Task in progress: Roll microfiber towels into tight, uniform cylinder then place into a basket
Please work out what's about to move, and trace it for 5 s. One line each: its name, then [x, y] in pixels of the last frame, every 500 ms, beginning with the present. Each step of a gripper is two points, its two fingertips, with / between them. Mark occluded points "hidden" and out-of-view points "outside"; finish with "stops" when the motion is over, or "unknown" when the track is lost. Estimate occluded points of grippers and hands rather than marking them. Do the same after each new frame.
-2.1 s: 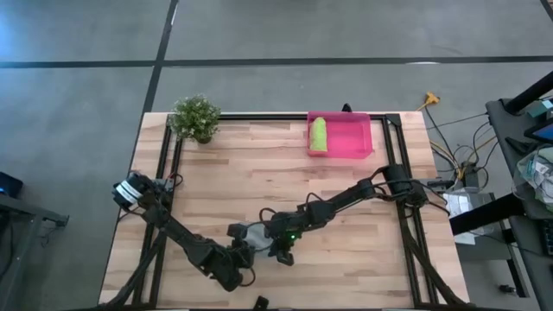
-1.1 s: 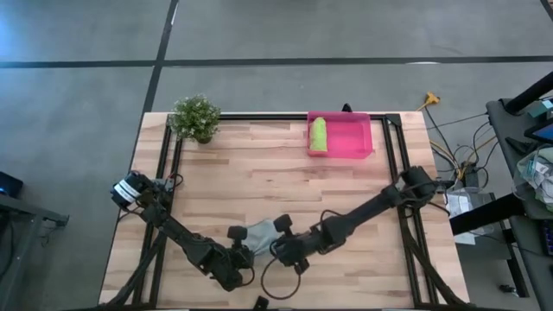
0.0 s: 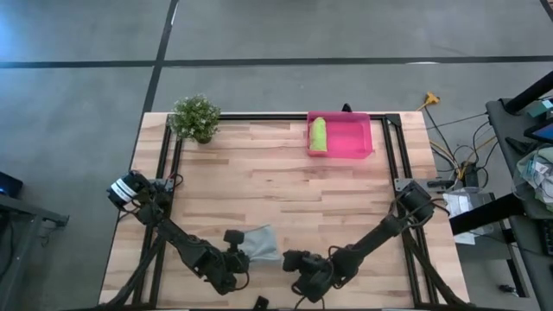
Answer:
gray microfiber towel: [258, 245] [258, 247] [258, 249] [258, 250] [258, 251] [258, 252] [258, 255] [258, 258] [257, 262] [261, 257] [265, 254]
robot's left gripper: [245, 260]/[245, 260] [246, 260]/[245, 261] [247, 263]/[247, 263] [249, 268]/[249, 268] [249, 268]/[249, 268] [250, 270]/[250, 270] [249, 275]/[249, 275] [248, 280]/[248, 280] [247, 279]/[246, 286] [247, 278]/[243, 289] [259, 264]/[258, 275]
robot's right gripper: [283, 253]/[283, 253] [281, 252]/[281, 252] [281, 263]/[278, 265] [287, 266]/[282, 270] [283, 266]/[278, 271] [280, 263]/[276, 267] [276, 267]/[276, 267] [274, 267]/[274, 267] [277, 268]/[277, 268] [279, 268]/[279, 268] [282, 264]/[282, 264]

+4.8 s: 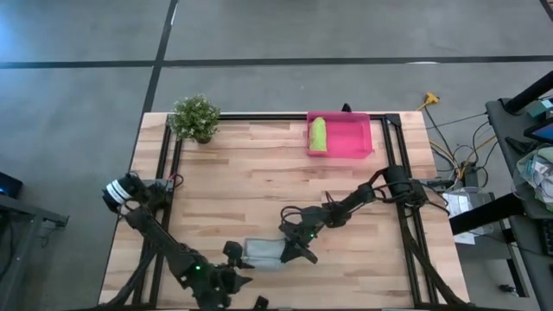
gray microfiber towel: [264, 254] [266, 253] [268, 253] [273, 261] [276, 261] [279, 261] [280, 262] [282, 262] [283, 261] stops
robot's left gripper: [254, 268]/[252, 278] [261, 262]/[259, 272] [260, 260]/[260, 263] [259, 273]/[259, 273] [264, 268]/[264, 268] [267, 270]/[267, 270] [268, 271]/[268, 271] [270, 268]/[270, 268] [271, 268]/[271, 268] [273, 265]/[273, 265] [273, 262]/[273, 262]
robot's right gripper: [282, 264]/[282, 264] [282, 264]/[282, 264] [282, 264]/[282, 264] [287, 267]/[285, 265] [294, 264]/[291, 261] [296, 263]/[294, 263] [298, 270]/[294, 270] [293, 274]/[290, 274] [290, 275]/[290, 275] [293, 273]/[293, 273] [297, 268]/[297, 268]

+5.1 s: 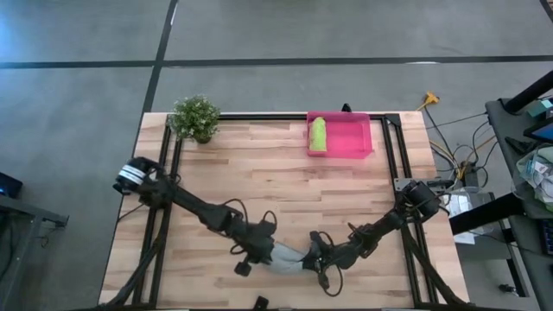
gray microfiber towel: [286, 258] [286, 257] [286, 255] [288, 254] [291, 256] [292, 264] stops
robot's left gripper: [271, 261]/[270, 263] [274, 262]/[268, 271] [275, 259]/[272, 266] [279, 253]/[275, 261] [278, 251]/[277, 254] [276, 268]/[275, 268] [273, 270]/[273, 271] [274, 272]/[274, 272] [275, 272]/[275, 272] [284, 259]/[283, 261] [277, 258]/[276, 262]
robot's right gripper: [298, 268]/[297, 268] [298, 266]/[298, 266] [296, 262]/[296, 262] [296, 262]/[296, 262] [296, 263]/[296, 263] [299, 270]/[299, 269] [309, 273]/[307, 266] [303, 274]/[300, 272] [300, 277]/[298, 274] [307, 280]/[307, 280] [308, 280]/[308, 279]

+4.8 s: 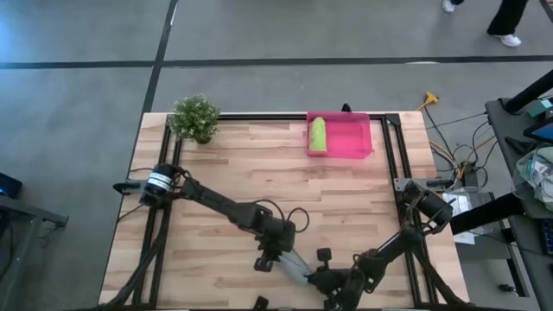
robot's left gripper: [280, 257]/[279, 260] [278, 249]/[276, 253] [282, 261]/[280, 263] [289, 260]/[283, 265] [295, 255]/[286, 266] [298, 256]/[289, 267] [295, 262]/[292, 266] [286, 266]/[286, 267] [282, 268]/[282, 269] [291, 266]/[291, 267] [290, 272]/[290, 272]
robot's right gripper: [307, 280]/[307, 279] [308, 279]/[308, 279] [308, 279]/[308, 279] [307, 279]/[307, 279] [307, 280]/[307, 280] [306, 280]/[306, 280] [307, 282]/[307, 281] [316, 280]/[316, 271] [303, 282]/[303, 265] stops

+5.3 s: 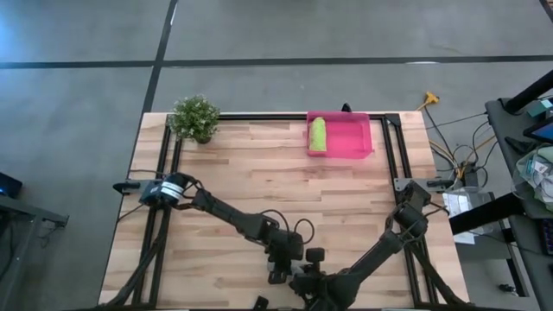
gray microfiber towel: [298, 272] [299, 259] [299, 245] [307, 198] [324, 131] [336, 117] [331, 128] [328, 128] [329, 135] [329, 136] [329, 141]
robot's left gripper: [291, 273]/[291, 274] [292, 268]/[290, 274] [275, 218]/[274, 232] [264, 199]/[269, 213] [254, 191]/[259, 205] [252, 189]/[257, 204] [245, 183]/[250, 198] stops
robot's right gripper: [302, 269]/[302, 267] [304, 263]/[304, 263] [311, 245]/[311, 245] [316, 203]/[317, 203] [323, 148]/[324, 147] [334, 131]/[335, 131] [327, 140]/[328, 140] [325, 142]/[326, 141] [329, 149]/[330, 148] [323, 148]/[329, 146] [320, 152]/[333, 146]

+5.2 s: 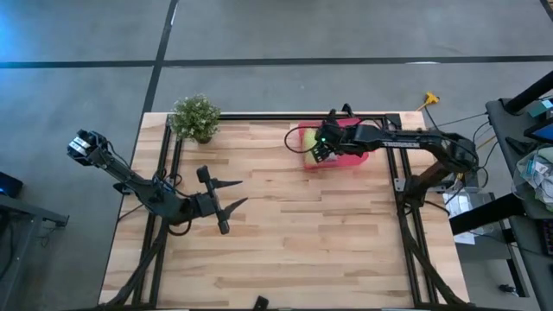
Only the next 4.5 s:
robot's left gripper: [242, 182]/[248, 196] [242, 182]/[248, 196] [242, 182]/[248, 196] [242, 183]/[247, 197] [237, 188]/[237, 189] [225, 175]/[225, 175] [220, 175]/[220, 175] [222, 180]/[222, 180] stops
robot's right gripper: [321, 148]/[334, 141] [332, 146]/[341, 142] [331, 148]/[337, 145] [326, 146]/[330, 143] [318, 169]/[318, 169] [337, 175]/[337, 175] [346, 175]/[346, 175] stops

